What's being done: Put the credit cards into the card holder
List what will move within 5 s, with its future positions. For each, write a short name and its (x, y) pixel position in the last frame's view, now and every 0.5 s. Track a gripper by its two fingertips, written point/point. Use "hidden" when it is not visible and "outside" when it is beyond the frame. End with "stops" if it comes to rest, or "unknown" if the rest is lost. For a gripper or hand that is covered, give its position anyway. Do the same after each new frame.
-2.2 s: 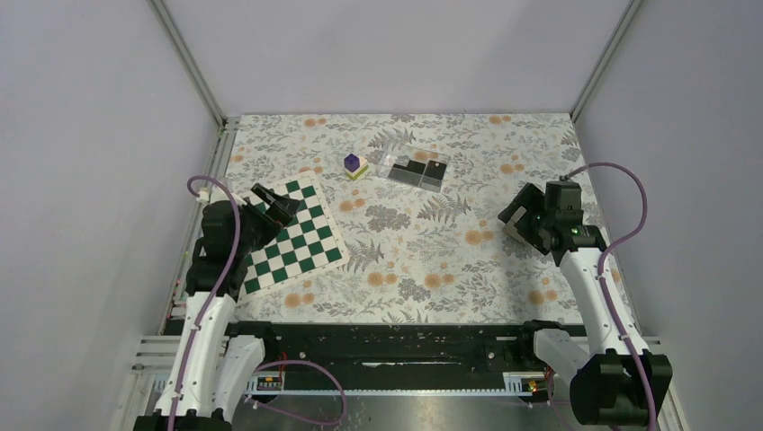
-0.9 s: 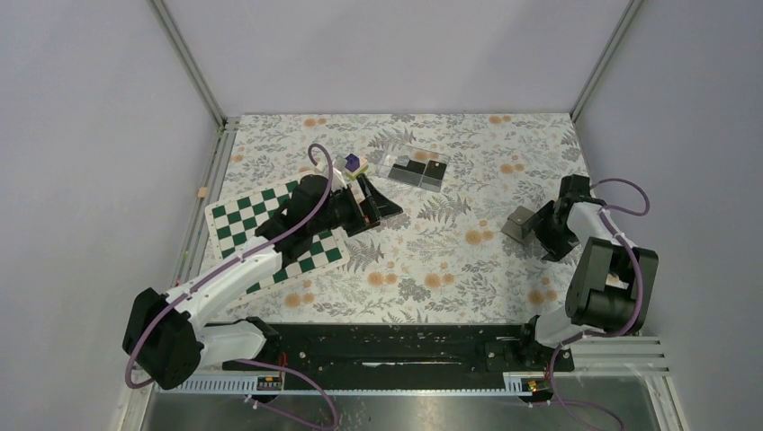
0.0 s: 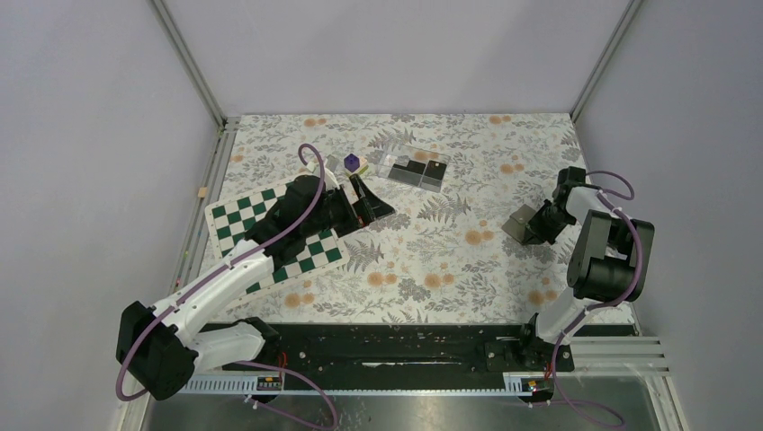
robot's left gripper: (369, 221)/(393, 209) (373, 229)/(397, 216) (384, 248)/(409, 234) (387, 240)/(412, 228) (387, 240)/(412, 229) (386, 239)/(411, 228) (386, 238)/(411, 227) stops
robot's right gripper: (524, 242)/(524, 242) (495, 241)/(495, 241) (490, 233)/(513, 246) (526, 212)/(555, 229) (518, 219)/(538, 231) (487, 235)/(508, 237) (509, 204)/(538, 217) (530, 207)/(549, 228) (531, 209)/(546, 229) (536, 222)/(556, 244) (539, 218)/(558, 241)

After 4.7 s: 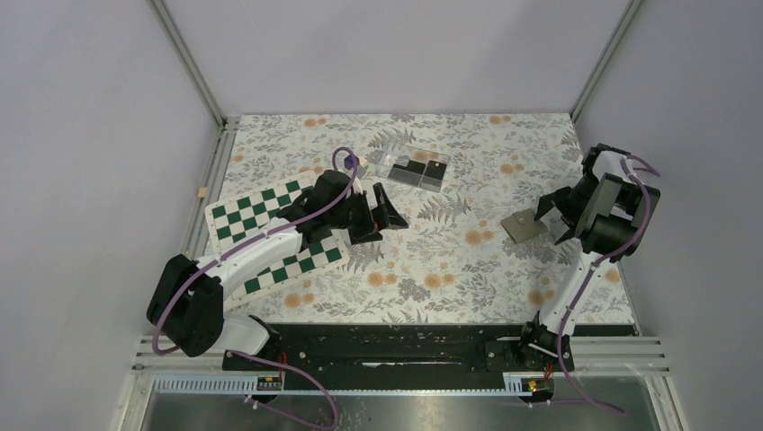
robot's right gripper: (538, 222)/(557, 244) (541, 215)/(557, 239) (544, 222)/(561, 244) (546, 221)/(564, 243) (547, 222)/(564, 244) (548, 226)/(573, 241) (524, 215)/(552, 223) (509, 226)/(540, 235) (504, 222)/(528, 233) (499, 234)/(511, 238) (493, 232)/(513, 239)

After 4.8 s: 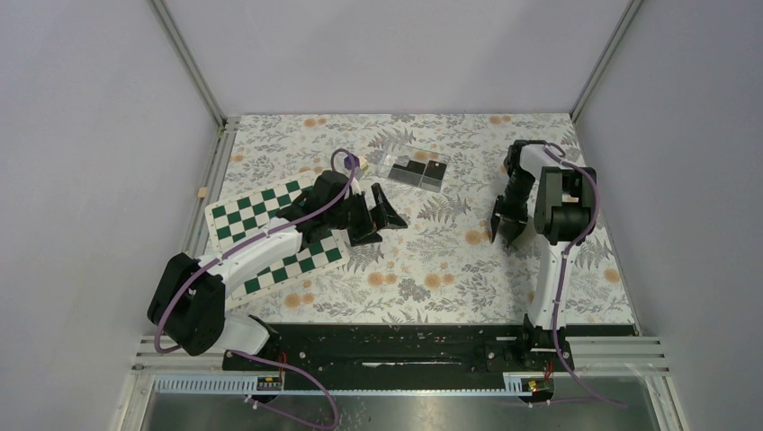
grey-beige card holder: (519, 230) (520, 229) (520, 229) (524, 227) (517, 230) (511, 234) (513, 235) (514, 235) (516, 235) (505, 240) (466, 264)
robot's left gripper: (382, 238)/(406, 225) (451, 239)/(469, 227) (496, 244)/(506, 235) (508, 230)/(511, 226) (500, 234)/(501, 234) (472, 259)/(472, 259) (467, 253)/(481, 245) (490, 231)/(503, 224) (498, 237)/(505, 233) (495, 243)/(496, 242) (455, 269)/(456, 269)
robot's right gripper: (493, 243)/(507, 247) (529, 208)/(550, 224) (529, 226)/(542, 238) (529, 230)/(538, 239) (521, 229)/(530, 238) (503, 233)/(520, 248) (504, 228)/(528, 247) (512, 233)/(530, 249) (508, 237)/(523, 252) (505, 242)/(519, 255) (476, 237)/(500, 255)

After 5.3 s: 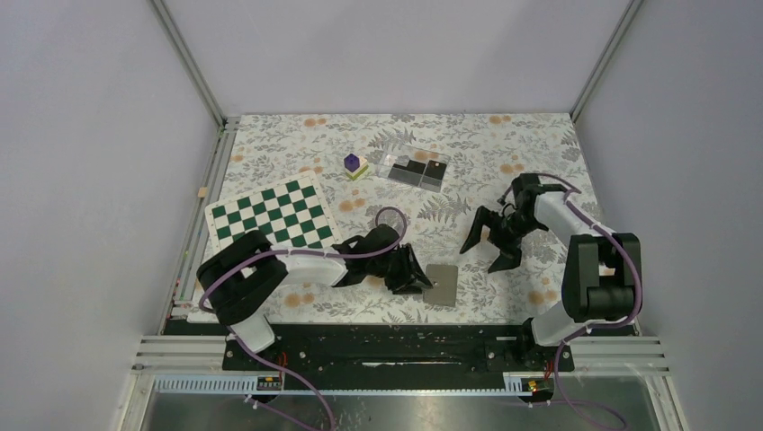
grey-beige card holder: (440, 285) (440, 285) (436, 271) (431, 258) (428, 248) (430, 257) (443, 270) stops
robot's left gripper: (423, 290)/(432, 285) (425, 290)/(441, 282) (429, 290)/(434, 288) (427, 262)/(427, 262) (421, 262)/(422, 262) (408, 265)/(423, 261) (411, 263)/(435, 265) (421, 273)/(445, 277) (426, 274)/(436, 275) (381, 277)/(401, 276) (404, 272)/(427, 266)
robot's right gripper: (461, 253)/(487, 270) (447, 282)/(467, 295) (447, 280)/(448, 281) (434, 251)/(450, 265) (435, 252)/(439, 260) (438, 266)/(438, 266) (448, 278)/(448, 278) (451, 283)/(451, 283) stops

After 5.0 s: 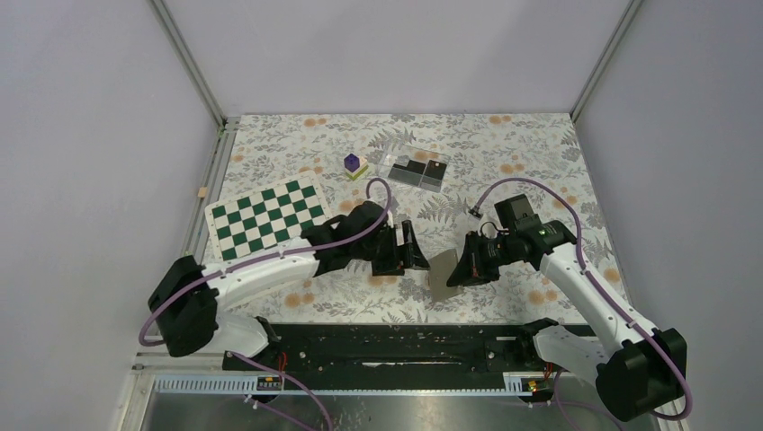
grey-beige card holder: (444, 275) (443, 275) (441, 274) (391, 229) (386, 252) (395, 256) (396, 259) (403, 262) (398, 268) (400, 258) (408, 250)
robot's left gripper: (405, 272)/(428, 267) (421, 279)/(428, 278) (425, 281)/(425, 281) (392, 236)/(393, 236) (378, 222)/(379, 223) (381, 234)/(381, 235) (383, 236)/(384, 237) (391, 243)/(392, 243) (397, 243)/(397, 243) (353, 234)/(379, 243) (354, 259)/(374, 259)
robot's right gripper: (449, 284)/(449, 284) (449, 284)/(449, 284) (447, 283)/(447, 283) (442, 253)/(465, 253) (437, 238)/(456, 227) (426, 224)/(436, 211) (410, 256)/(419, 235) (403, 261)/(416, 239) (403, 251)/(405, 249) (408, 246)/(408, 246) (419, 240)/(419, 240)

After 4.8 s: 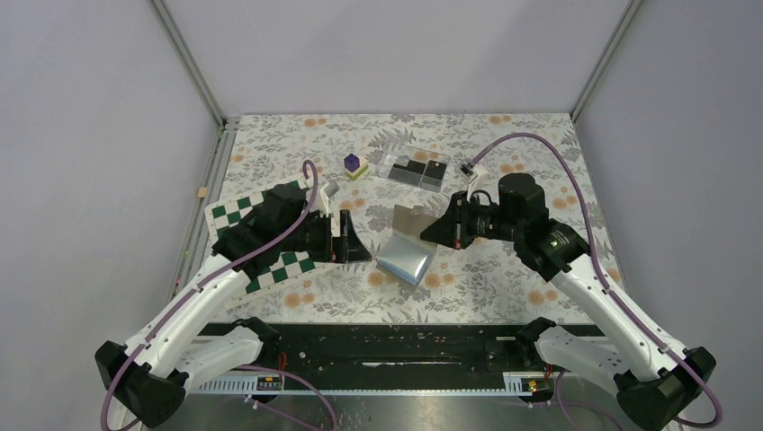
grey-beige card holder: (409, 245) (407, 256) (407, 258) (407, 263) (400, 269) (396, 265) (396, 265) (401, 277) (406, 279) (410, 256) (416, 253)
robot's left gripper: (348, 255)/(371, 256) (363, 253)/(381, 252) (364, 257)/(381, 257) (371, 257)/(388, 257) (387, 251)/(398, 252) (394, 250)/(394, 250) (389, 252)/(390, 252) (402, 267)/(403, 267) (401, 268)/(407, 272) (385, 265)/(399, 271) (385, 265)/(402, 271)
robot's right gripper: (422, 234)/(422, 234) (419, 243)/(419, 243) (418, 244)/(418, 244) (417, 246)/(417, 246) (412, 256)/(412, 256) (408, 244)/(411, 245) (420, 247)/(433, 241) (413, 267)/(426, 255) (413, 269)/(413, 269) (415, 249)/(415, 249) (418, 249)/(418, 249)

